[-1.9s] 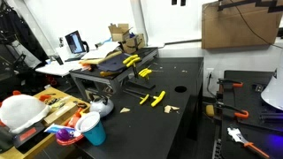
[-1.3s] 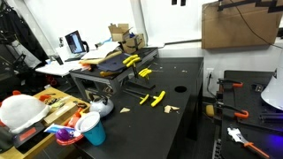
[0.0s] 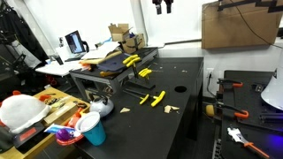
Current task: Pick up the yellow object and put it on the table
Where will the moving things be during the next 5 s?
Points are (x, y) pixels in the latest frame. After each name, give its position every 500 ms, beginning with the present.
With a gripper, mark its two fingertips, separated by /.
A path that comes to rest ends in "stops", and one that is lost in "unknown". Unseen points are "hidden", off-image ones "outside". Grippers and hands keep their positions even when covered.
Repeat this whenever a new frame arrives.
gripper: (168, 13)/(159, 14) (154, 22)/(144, 23) (147, 32)/(136, 35) (143, 40)/(131, 44) (140, 45)/(127, 49) (137, 49)/(124, 52) (136, 48)/(123, 51) stops

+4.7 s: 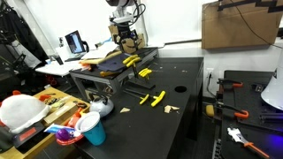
gripper: (135, 47)/(122, 50) (135, 47)/(122, 50) (135, 47)/(122, 50) (135, 47)/(122, 50) (135, 48)/(122, 50) (134, 50)/(122, 51) (136, 54)/(126, 55) (138, 55)/(127, 56) (137, 56)/(126, 57) (135, 58)/(127, 58) (133, 59)/(130, 59)

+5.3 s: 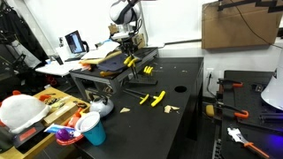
gripper: (133, 59)/(130, 59) (132, 59)/(130, 59) (130, 58)/(128, 58) (130, 58)/(128, 58) (131, 58)/(128, 58) (132, 57)/(127, 57) (133, 55)/(123, 55) (131, 57)/(120, 57) (131, 57)/(121, 57) (131, 59)/(125, 58) (129, 59)/(127, 59)

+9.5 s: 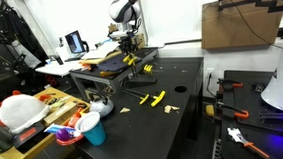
large yellow T-handle hex key: (129, 61) (129, 61) (130, 61) (129, 61) (129, 61) (129, 61) (128, 58) (126, 56) (125, 53) (128, 51) (133, 50)
gripper: (131, 58)/(128, 58) (130, 58)/(128, 58) (131, 58)/(128, 58) (130, 58)/(127, 58) (130, 57)/(127, 57) (130, 56)/(128, 56) (130, 54)/(127, 54) (128, 52)/(126, 52) (128, 48)/(125, 48) (131, 46)/(129, 46) (136, 46)/(134, 45)

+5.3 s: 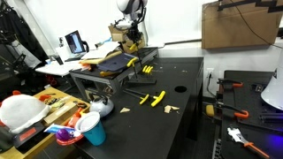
large yellow T-handle hex key: (135, 50) (137, 50) (138, 51) (141, 52) (145, 53) (149, 53) (154, 53) (161, 57) (166, 62) (168, 64) (170, 71)
gripper: (137, 45)/(135, 45) (139, 45)/(137, 45) (140, 46)/(138, 46) (143, 47)/(141, 47) (146, 48)/(144, 48) (150, 47)/(147, 47) (154, 47)/(152, 48) (162, 52)/(159, 53) (164, 57)/(162, 58) (165, 59)/(163, 61) (161, 57)/(157, 61)

